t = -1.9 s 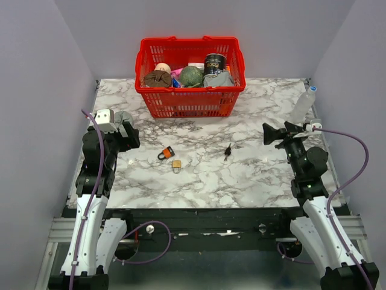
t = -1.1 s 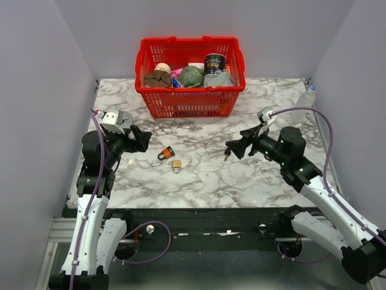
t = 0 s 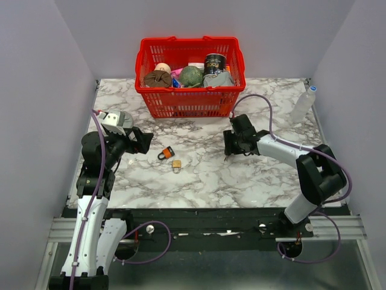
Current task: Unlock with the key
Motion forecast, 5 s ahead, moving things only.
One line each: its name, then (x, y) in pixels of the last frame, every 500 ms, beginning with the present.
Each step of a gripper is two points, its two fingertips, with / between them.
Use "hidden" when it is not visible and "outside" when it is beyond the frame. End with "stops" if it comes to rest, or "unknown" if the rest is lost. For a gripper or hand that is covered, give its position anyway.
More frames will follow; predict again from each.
black-headed keys: (227, 152) (228, 153) (228, 153) (223, 152) (210, 155) (212, 155) (210, 158) (209, 160) (209, 167) (207, 174) (207, 174)
robot's left gripper: (132, 128)/(152, 133) (134, 129)/(153, 133) (135, 129)/(154, 134) (137, 129)/(156, 134) (175, 137)/(185, 150) (196, 145)/(199, 158) (199, 153)/(201, 165) (202, 161)/(202, 163) (200, 168)/(200, 168) (200, 174)/(200, 174) (200, 175)/(200, 175)
robot's right gripper: (226, 151)/(237, 150) (225, 153)/(234, 153) (224, 152)/(229, 152) (224, 151)/(224, 151) (211, 151)/(211, 151) (212, 153)/(212, 153) (211, 155)/(211, 155) (210, 155)/(210, 155) (212, 159)/(215, 149) (211, 168)/(213, 162) (211, 171)/(212, 165)

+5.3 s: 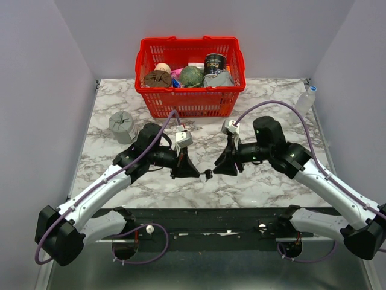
black-headed keys: (207, 174) (209, 173) (206, 176) (205, 174) (216, 162) (229, 151) (232, 152) stops
robot's left gripper: (200, 174)/(200, 174) (200, 174)/(200, 174) (200, 175)/(200, 175) (200, 174)/(200, 174) (182, 154)/(196, 164) (166, 163)/(183, 161) (164, 165)/(181, 161) (163, 155)/(179, 149) (163, 147)/(179, 143) (164, 145)/(181, 142) (159, 148)/(176, 145)
robot's right gripper: (213, 171)/(214, 164) (210, 175)/(211, 168) (208, 172)/(209, 170) (208, 171)/(208, 171) (217, 157)/(217, 157) (236, 149)/(236, 149) (238, 150)/(238, 150) stops

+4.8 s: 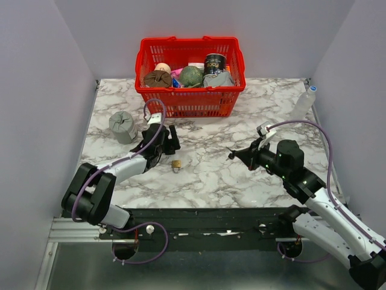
black-headed keys: (232, 154) (232, 154) (232, 154) (232, 154) (230, 155) (209, 152) (191, 144) (180, 137) (171, 132) stops
orange and black padlock: hidden hidden hidden hidden (177, 124) (175, 121) (170, 118) (165, 117) (163, 117) stops
robot's left gripper: (160, 143)/(177, 140) (164, 149)/(180, 148) (163, 151)/(176, 151) (166, 148)/(176, 148) (168, 138)/(177, 137) (176, 122)/(184, 119) (166, 123)/(172, 118) (161, 123)/(167, 117) stops
robot's right gripper: (236, 152)/(236, 152) (236, 152)/(236, 152) (237, 152)/(237, 152) (237, 152)/(237, 152) (235, 154)/(235, 154) (213, 150)/(213, 150) (194, 142)/(194, 142) (182, 135)/(182, 135) (174, 131)/(174, 131) (173, 132)/(173, 132) (173, 134)/(173, 134)

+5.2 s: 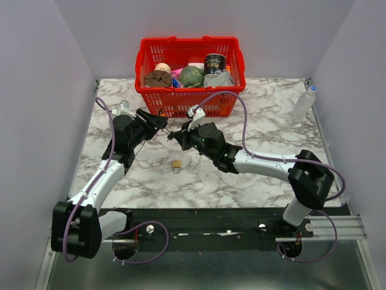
black-headed keys: (170, 135) (170, 134) (170, 134) (169, 133) (169, 132) (168, 131) (166, 129) (163, 128) (161, 126) stops
orange and black padlock: (162, 117) (162, 116) (162, 116) (163, 116) (163, 116) (162, 116) (159, 115) (156, 113) (153, 112) stops
robot's left gripper: (161, 123)/(165, 117) (161, 123)/(165, 117) (161, 123)/(165, 117) (161, 124)/(166, 117) (161, 122)/(165, 116) (161, 123)/(166, 117) (159, 122)/(163, 115) (157, 121)/(161, 114) (155, 119)/(159, 113) stops
robot's right gripper: (173, 134)/(173, 134) (173, 134)/(173, 134) (173, 132)/(173, 132) (173, 132)/(173, 132) (172, 129)/(172, 129) (173, 129)/(173, 129) (169, 127)/(169, 127) (167, 126)/(167, 126) (165, 124)/(165, 124) (163, 123)/(163, 123) (164, 121)/(164, 121)

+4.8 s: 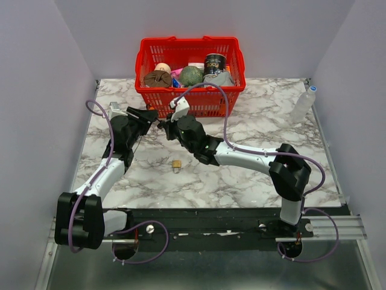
black-headed keys: (160, 124) (160, 124) (159, 122) (158, 121) (162, 121) (172, 121) (181, 126) (188, 142) (203, 174) (200, 184) (200, 181)
orange and black padlock: (151, 111) (151, 111) (153, 110) (154, 110) (157, 109) (165, 108) (173, 111) (185, 126) (206, 154) (207, 164) (207, 162)
robot's left gripper: (154, 117)/(157, 110) (154, 117)/(158, 110) (154, 117)/(157, 110) (156, 117)/(159, 111) (160, 115)/(164, 109) (168, 114)/(173, 109) (175, 117)/(182, 114) (186, 129)/(193, 130) (208, 158)/(209, 163) (210, 166)/(207, 173) (210, 167)/(207, 174)
robot's right gripper: (163, 121)/(163, 121) (164, 121)/(164, 121) (163, 120)/(163, 120) (162, 119)/(162, 119) (167, 118)/(167, 118) (176, 117)/(176, 117) (187, 124)/(194, 124) (211, 125)/(224, 121) (215, 149)/(218, 131) (211, 162)/(210, 144) (210, 158)/(210, 155)

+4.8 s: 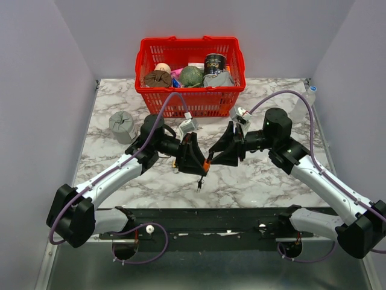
black-headed keys: (200, 183) (202, 178) (201, 170) (196, 163) (192, 166) (186, 173) (175, 179) (167, 175) (162, 167) (163, 167) (173, 170)
orange and black padlock: (207, 164) (207, 159) (205, 153) (202, 149) (198, 150) (192, 155) (177, 160) (168, 157) (165, 151) (168, 150) (180, 154)
robot's left gripper: (210, 166)/(207, 173) (210, 168)/(207, 174) (204, 154)/(208, 160) (195, 150)/(203, 155) (192, 150)/(199, 156) (188, 160)/(196, 165) (171, 169)/(179, 170) (165, 165)/(173, 164) (160, 157)/(169, 157) (159, 154)/(167, 155) (177, 155)/(183, 157)
robot's right gripper: (211, 161)/(209, 152) (210, 156)/(210, 155) (210, 146)/(210, 145) (207, 144)/(207, 144) (206, 142)/(213, 138) (211, 144)/(222, 137) (214, 148)/(225, 141) (216, 151)/(226, 143) (219, 153)/(228, 143) (219, 153)/(228, 143) (210, 156)/(218, 146)

